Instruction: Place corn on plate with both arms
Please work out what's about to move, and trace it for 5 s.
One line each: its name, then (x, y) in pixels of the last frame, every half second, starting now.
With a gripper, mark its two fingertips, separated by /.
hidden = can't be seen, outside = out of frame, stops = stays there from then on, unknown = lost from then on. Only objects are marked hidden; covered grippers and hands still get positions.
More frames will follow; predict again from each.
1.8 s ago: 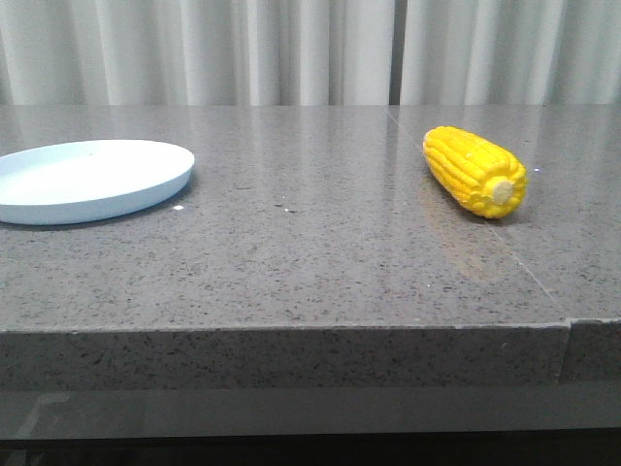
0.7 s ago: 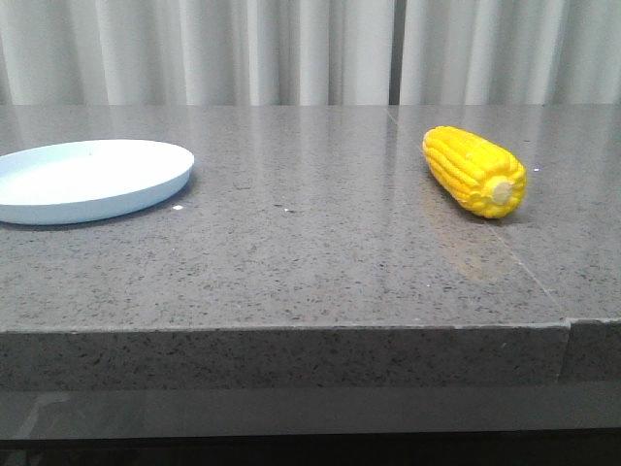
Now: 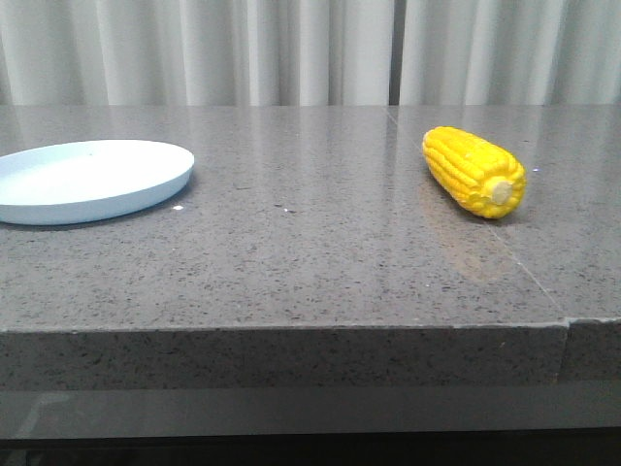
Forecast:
pale blue plate: (82, 182) (82, 182) (82, 182) (82, 182) (82, 182) (82, 182) (131, 145) (216, 128) (244, 190) stops
robot's left gripper: outside outside outside outside outside outside/(19, 171) (4, 160)/(7, 159) (118, 105)/(119, 105) (141, 148)/(154, 142) (8, 43)/(16, 41) outside

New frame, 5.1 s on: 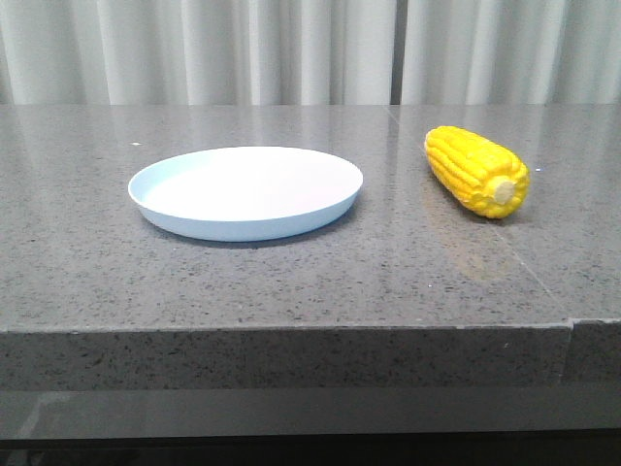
yellow corn cob: (475, 172) (475, 172) (475, 172) (475, 172) (467, 170) (465, 134) (325, 156) (264, 171) stops
robot's right gripper: outside outside outside (492, 87)/(568, 115) (434, 149)/(479, 163) (432, 110)/(475, 122) (261, 93)/(312, 100) (235, 157)/(295, 162) (271, 4)/(325, 15) (464, 2)/(464, 2) outside

